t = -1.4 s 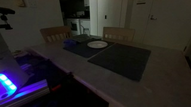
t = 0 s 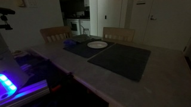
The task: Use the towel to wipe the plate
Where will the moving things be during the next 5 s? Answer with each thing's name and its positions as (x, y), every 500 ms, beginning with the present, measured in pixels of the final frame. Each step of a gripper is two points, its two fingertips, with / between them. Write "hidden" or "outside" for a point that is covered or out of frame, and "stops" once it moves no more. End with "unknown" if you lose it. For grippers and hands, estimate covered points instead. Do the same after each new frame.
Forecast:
gripper: outside (67, 3)/outside (68, 6)/(55, 2) (73, 10)/(62, 8) (74, 15)/(65, 15) (69, 21)/(60, 21) (69, 24)/(60, 24) (69, 28)/(61, 28) (74, 34)/(66, 34) (78, 38)/(70, 39) (76, 41)/(70, 41)

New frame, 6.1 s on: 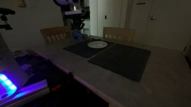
blue towel: (78, 35) (89, 33) (96, 35) (98, 41) (99, 43) (92, 44) (94, 44) (98, 44) (98, 44) (94, 44) (92, 43)
gripper: (80, 34)/(79, 34) (91, 32)/(90, 32) (99, 33)/(98, 33) (100, 38)/(100, 38) (100, 42)/(99, 42) (92, 45)/(91, 45) (92, 42)/(92, 42) (96, 42)/(96, 42) (99, 45)/(99, 45) (93, 46)/(93, 45) (92, 44)/(91, 44)

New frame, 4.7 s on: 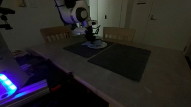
blue towel: (92, 44) (92, 43) (94, 43) (99, 44) (101, 44) (97, 44) (94, 44) (94, 43) (97, 42) stops
gripper: (92, 45)/(92, 44) (92, 44)/(91, 43) (94, 43)/(93, 43) (99, 44)/(99, 44) (101, 45)/(101, 45) (98, 46)/(97, 46) (93, 45)/(92, 45) (93, 44)/(92, 43) (96, 43)/(96, 43) (101, 43)/(101, 43) (100, 44)/(99, 44)

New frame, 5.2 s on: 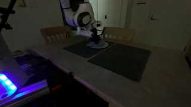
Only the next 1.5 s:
blue towel: (96, 43) (85, 41) (77, 40) (74, 42)
gripper: (97, 45)/(96, 45) (86, 40)/(86, 40) (76, 38)/(76, 38) (75, 42)/(74, 42)

